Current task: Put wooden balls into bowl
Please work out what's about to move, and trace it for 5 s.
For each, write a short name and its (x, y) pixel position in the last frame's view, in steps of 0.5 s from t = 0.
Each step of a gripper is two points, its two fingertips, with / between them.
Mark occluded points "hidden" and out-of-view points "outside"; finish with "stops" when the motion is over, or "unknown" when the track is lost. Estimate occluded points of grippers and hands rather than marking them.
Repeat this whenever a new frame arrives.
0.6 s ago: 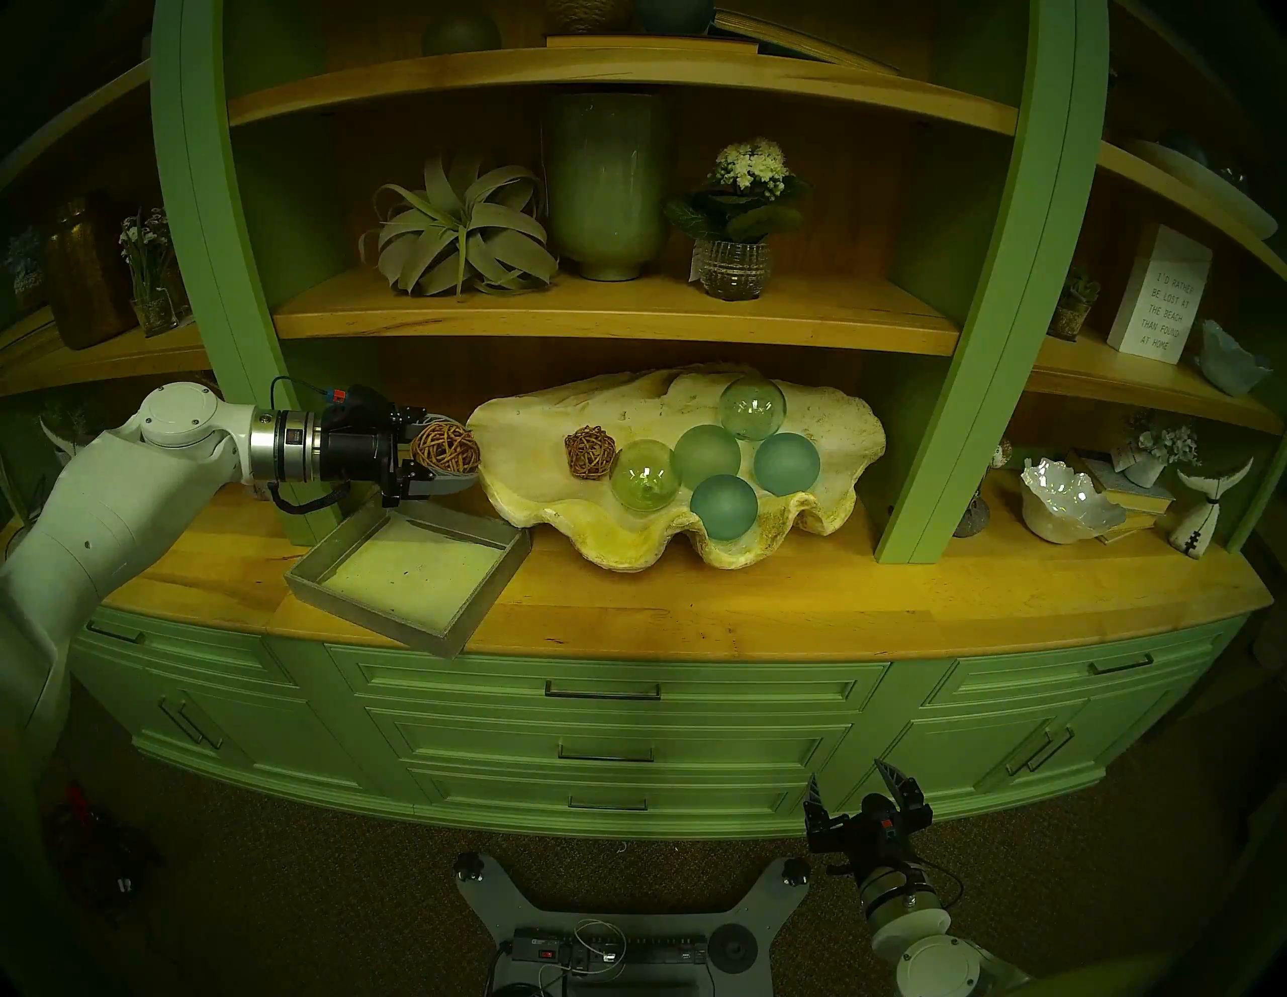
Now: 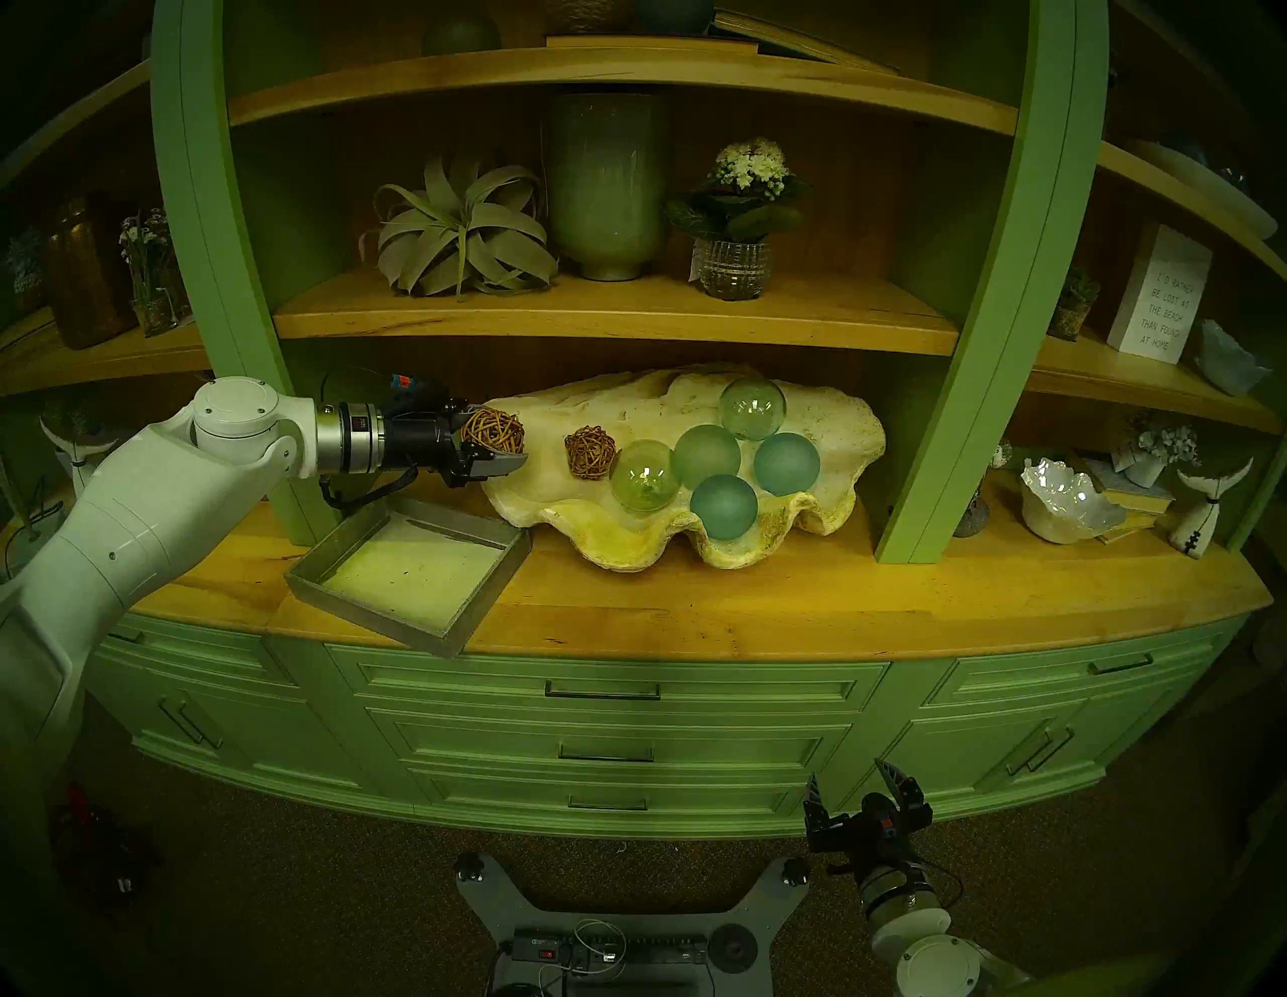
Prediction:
brown wicker ball: (493, 438) (516, 449) (539, 460) (557, 468) stops
robot's left gripper: (482, 420)/(496, 449) (511, 435)/(525, 463) (521, 437)/(535, 466) (522, 431)/(540, 470) (479, 425)/(494, 468) (400, 436)/(411, 483) (332, 504)/(336, 553) (270, 553)/(271, 604) (265, 538)/(262, 598) (271, 513)/(276, 576) (265, 493)/(283, 554)

